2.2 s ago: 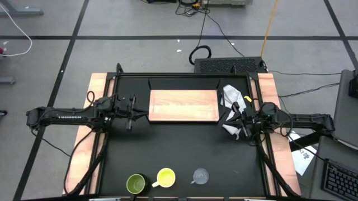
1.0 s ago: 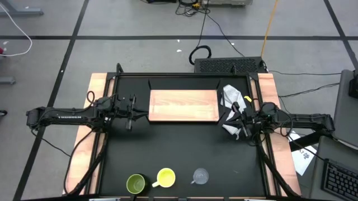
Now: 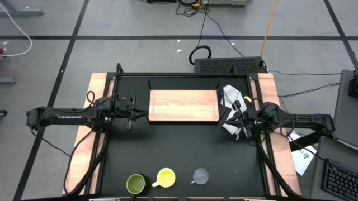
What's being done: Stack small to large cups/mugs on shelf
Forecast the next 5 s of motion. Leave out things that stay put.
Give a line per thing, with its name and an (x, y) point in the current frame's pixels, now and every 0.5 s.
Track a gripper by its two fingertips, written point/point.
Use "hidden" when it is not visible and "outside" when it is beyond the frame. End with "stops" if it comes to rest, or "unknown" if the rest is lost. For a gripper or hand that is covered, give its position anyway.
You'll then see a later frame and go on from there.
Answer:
right gripper: (224, 122)/(224, 123) (227, 123)/(227, 124) (226, 130)/(226, 131) (219, 138)/(219, 139) (214, 144)/(215, 145) (208, 148)/(208, 149) (199, 150)/(200, 151) (202, 154)/(203, 155) (202, 161)/(202, 162) (199, 166)/(202, 171) (196, 166)/(204, 173)

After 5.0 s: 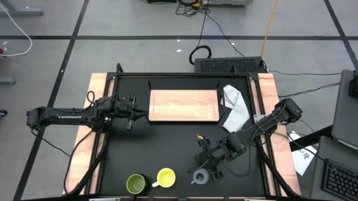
small clear glass cup: (200, 176) (200, 176) (200, 176) (200, 176) (200, 176) (200, 176) (200, 176) (200, 176) (202, 176) (204, 175) (203, 169)

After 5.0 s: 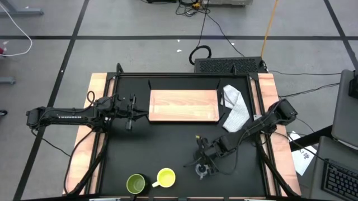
small clear glass cup: (203, 170) (201, 164) (198, 159) (197, 153) (190, 137) (183, 124) (177, 110) (181, 105) (184, 108) (184, 110) (182, 110)
right gripper: (201, 164)/(203, 168) (199, 159)/(201, 162) (197, 153)/(198, 157) (195, 148)/(197, 152) (189, 132)/(190, 136) (182, 119)/(183, 123) (177, 105)/(178, 109) (181, 100)/(182, 104) (183, 103)/(184, 107) (182, 105)/(184, 108) (181, 105)/(182, 109)

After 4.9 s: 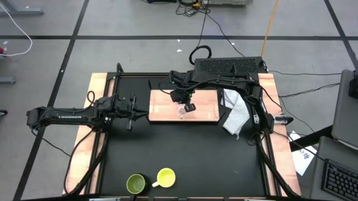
right gripper: (181, 105)/(182, 109) (181, 104)/(182, 108) (181, 103)/(183, 108) (181, 102)/(184, 109) (181, 98)/(184, 104) (184, 102)/(186, 105) (198, 118)/(199, 119) (208, 130)/(209, 132) (212, 133)/(213, 134) (214, 134)/(215, 135) (216, 135)/(217, 136)

